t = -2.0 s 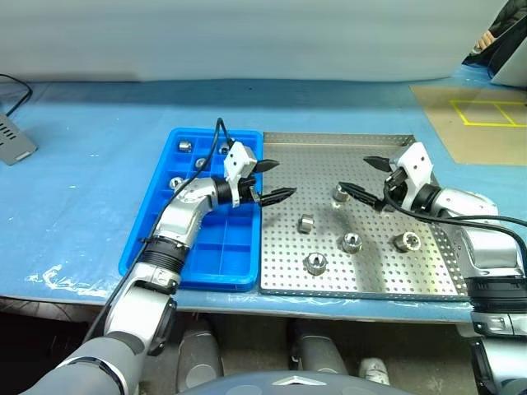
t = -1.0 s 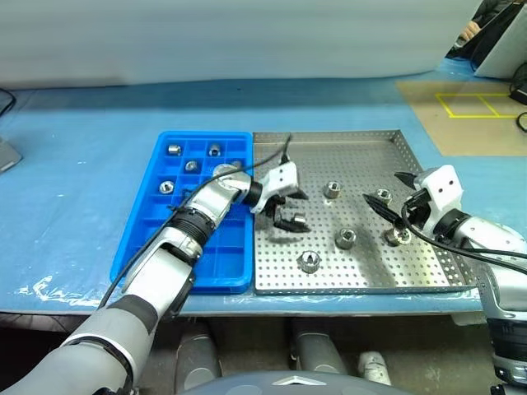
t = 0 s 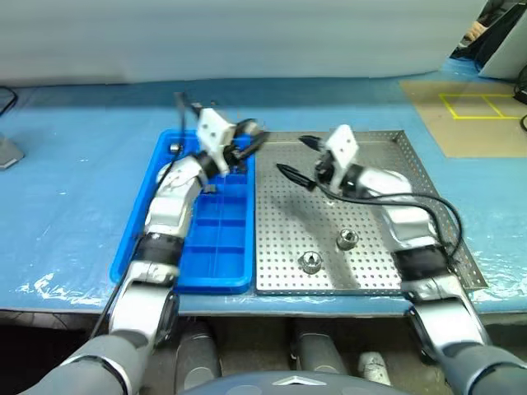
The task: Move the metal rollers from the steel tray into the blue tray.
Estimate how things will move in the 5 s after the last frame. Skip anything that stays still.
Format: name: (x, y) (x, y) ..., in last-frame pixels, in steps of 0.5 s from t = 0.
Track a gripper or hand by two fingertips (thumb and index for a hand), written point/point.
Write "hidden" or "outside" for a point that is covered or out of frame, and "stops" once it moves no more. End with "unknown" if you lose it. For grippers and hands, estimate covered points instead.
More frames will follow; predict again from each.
metal roller: (254, 129) (184, 181) hidden hidden (144, 239) (139, 244) hidden hidden hidden (155, 233) (142, 243)
metal roller: (310, 263) (333, 271) (333, 271) (324, 267) (304, 258) (309, 244) (228, 139) (194, 188) (194, 202) (190, 211) (178, 217)
metal roller: (348, 239) hidden hidden (362, 248) (338, 235) (336, 234) (349, 240) (369, 253) (360, 248) (350, 241) (338, 231)
metal roller: (333, 192) hidden hidden (352, 197) (324, 187) (322, 186) (336, 191) hidden hidden (338, 190) (324, 186)
metal roller: hidden (417, 217) (420, 219) (403, 209) (371, 193) (370, 192) hidden (417, 214) (404, 207) (388, 198) (372, 192)
metal roller: hidden (431, 260) (433, 262) (416, 250) (390, 230) (388, 228) hidden (432, 258) (419, 249) (404, 238) (390, 229)
left gripper: (254, 121)/(268, 133) (175, 176)/(198, 180) (175, 196)/(205, 197) (293, 134)/(313, 161) (309, 239)/(301, 271) (315, 235)/(313, 254) (221, 134)/(238, 142) (183, 184)/(205, 188) (258, 195)/(276, 211) (349, 201)/(361, 232) (338, 221)/(341, 239)
right gripper: (298, 137)/(277, 165) (243, 136)/(228, 167) (239, 136)/(226, 169) (348, 125)/(319, 147) (400, 152)/(364, 170) (396, 141)/(359, 159) (315, 134)/(290, 156) (282, 139)/(263, 163) (327, 152)/(303, 173) (383, 168)/(352, 185) (409, 179)/(375, 195)
human hand: (482, 32)/(470, 40) outside outside (517, 43)/(506, 51) (458, 29)/(447, 36) (453, 25)/(443, 32) (484, 31)/(473, 39) outside outside (487, 33)/(476, 41) (457, 24)/(446, 32)

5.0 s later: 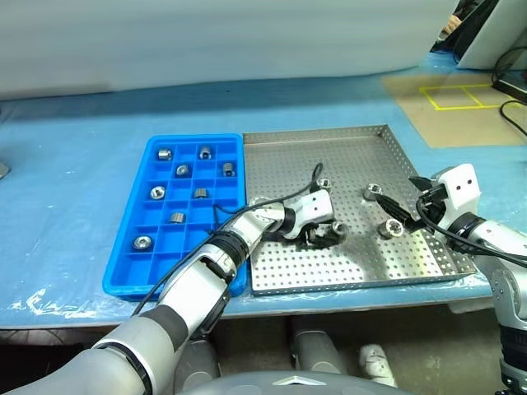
metal roller: (142, 243) (149, 239) (173, 225) (180, 219) (177, 220) hidden hidden hidden hidden (163, 227) hidden
metal roller: (178, 217) (184, 215) (209, 207) (216, 202) (211, 203) (206, 205) (203, 206) hidden hidden (198, 207) hidden
metal roller: (338, 231) (309, 170) (205, 181) (191, 239) (194, 255) (190, 256) (187, 253) (192, 251) (198, 247) (184, 257) (179, 258)
metal roller: (324, 186) (333, 191) (359, 201) hidden (363, 200) (361, 202) hidden hidden (239, 202) hidden (401, 192)
metal roller: (372, 192) (375, 193) hidden (424, 219) hidden hidden hidden hidden (417, 216) hidden (408, 204)
metal roller: (390, 229) (394, 230) hidden (437, 262) hidden (420, 253) hidden hidden (431, 258) (409, 245) (405, 239)
left gripper: (338, 221)/(341, 239) (303, 166)/(318, 175) (199, 179)/(214, 188) (186, 223)/(201, 239) (198, 189)/(221, 214) (200, 182)/(224, 206) (197, 174)/(219, 198) (189, 172)/(213, 197) (198, 176)/(222, 200) (236, 152)/(255, 175) (253, 160)/(273, 184)
right gripper: (409, 179)/(375, 195) (354, 158)/(327, 178) (289, 149)/(270, 172) (290, 152)/(273, 175) (343, 153)/(320, 168) (343, 181)/(327, 190) (306, 151)/(296, 160) (256, 164)/(246, 180) (221, 183)/(211, 207) (353, 158)/(333, 169) (414, 156)/(405, 163)
human hand: (457, 24)/(446, 32) (475, 29)/(465, 37) (525, 48)/(516, 54) outside outside (522, 48)/(511, 56) (521, 44)/(508, 54) outside outside (504, 39)/(493, 47) (490, 35)/(478, 44)

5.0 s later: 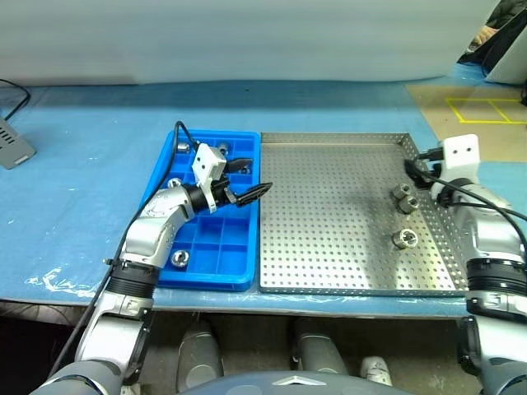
metal roller: (179, 258) (176, 261) (170, 266) (182, 260) (181, 260) hidden hidden hidden hidden hidden (189, 258)
metal roller: (401, 192) (391, 202) (382, 198) (402, 209) (388, 195) (356, 158) (324, 122) (304, 112) (299, 118) (387, 65) (290, 113)
metal roller: (408, 204) (406, 212) (398, 208) (417, 219) (399, 207) (362, 177) (325, 147) (303, 138) (297, 142) (373, 75) (286, 137)
metal roller: (405, 239) (396, 239) (389, 235) (407, 246) (406, 245) hidden hidden hidden hidden hidden hidden
left gripper: (253, 160)/(273, 184) (250, 167)/(272, 190) (248, 167)/(270, 190) (249, 170)/(270, 192) (255, 166)/(276, 186) (271, 156)/(292, 169) (287, 146)/(309, 151) (296, 142)/(316, 146) (296, 139)/(309, 145) (233, 113)/(239, 112) (251, 120)/(264, 123)
right gripper: (414, 156)/(405, 163) (427, 193)/(413, 199) (402, 168)/(384, 174) (405, 174)/(386, 183) (384, 188)/(377, 192) (353, 153)/(345, 156) (322, 118)/(314, 120) (303, 108)/(294, 111) (296, 114)/(288, 117) (392, 53)/(397, 49) (286, 109)/(278, 112)
human hand: (490, 35)/(478, 44) (477, 35)/(465, 43) (462, 29)/(451, 37) (496, 36)/(484, 45) (495, 35)/(484, 44) (497, 35)/(486, 44) (500, 35)/(489, 44) (502, 35)/(491, 43) (503, 35)/(492, 43) (520, 40)/(508, 49) (516, 38)/(505, 46)

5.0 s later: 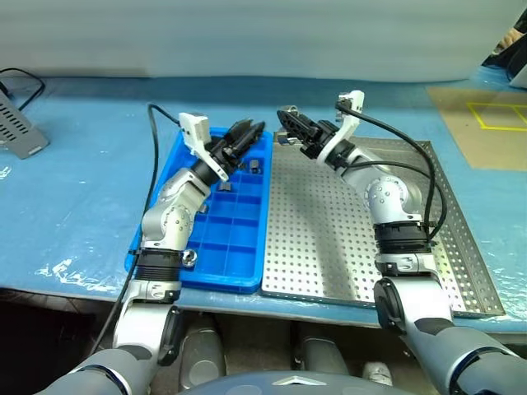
metal roller: (290, 113) (283, 106) (289, 94) (292, 86) (287, 89) (284, 92) (287, 94) (276, 123) (260, 191) (245, 194) (248, 200)
metal roller: (286, 137) (277, 130) (282, 120) (285, 112) (280, 114) (264, 110) (233, 93) (195, 88) (200, 171) (219, 197) (221, 214)
left gripper: (251, 120)/(264, 123) (271, 125)/(295, 133) (269, 122)/(293, 127) (268, 125)/(292, 129) (272, 117)/(290, 120) (259, 108)/(275, 110) (227, 90)/(241, 92) (189, 84)/(203, 88) (193, 168)/(207, 175) (213, 193)/(227, 202) (233, 183)/(249, 203)
right gripper: (286, 109)/(278, 112) (280, 102)/(273, 105) (287, 90)/(280, 94) (291, 82)/(284, 85) (286, 85)/(278, 88) (283, 88)/(275, 92) (285, 91)/(277, 96) (272, 119)/(264, 126) (257, 185)/(251, 199) (244, 187)/(236, 202) (281, 175)/(266, 194)

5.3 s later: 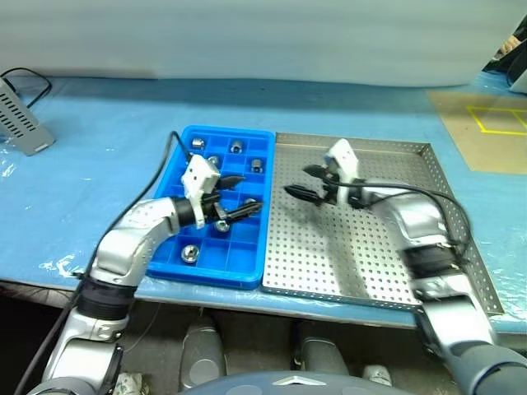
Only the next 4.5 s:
metal roller: hidden hidden hidden hidden (179, 220) hidden hidden (166, 225) hidden hidden
metal roller: hidden hidden hidden hidden (215, 203) hidden hidden (201, 207) (206, 204) (201, 206)
metal roller: (190, 253) (181, 259) (184, 258) (193, 253) (191, 255) (177, 261) (175, 263) (188, 256) (192, 253) (188, 256)
metal roller: (250, 203) hidden hidden hidden (252, 206) (237, 207) (235, 207) (249, 205) stops
metal roller: (221, 225) (209, 231) (215, 229) (225, 226) (221, 226) (207, 230) (205, 231) (219, 226) stops
metal roller: hidden (404, 243) (403, 246) (408, 258) (402, 256) (380, 241) (330, 200) (262, 212) (239, 257) (239, 267)
left gripper: (245, 178)/(263, 204) (271, 183)/(288, 211) (258, 179)/(276, 205) (225, 171)/(247, 195) (234, 165)/(256, 189) (266, 165)/(284, 191) (247, 160)/(266, 186) (201, 158)/(226, 183) (210, 143)/(237, 162) (226, 105)/(257, 113)
right gripper: (303, 169)/(284, 188) (368, 204)/(347, 224) (362, 207)/(343, 225) (314, 192)/(302, 209) (328, 191)/(315, 210) (372, 212)/(358, 229) (333, 192)/(325, 204) (260, 204)/(257, 221) (290, 152)/(276, 167) (385, 54)/(361, 55)
human hand: (515, 44)/(504, 53) (489, 38)/(478, 46) outside outside outside (482, 35)/(471, 43) (478, 31)/(468, 39) outside (521, 44)/(510, 53) (518, 43)/(506, 51)

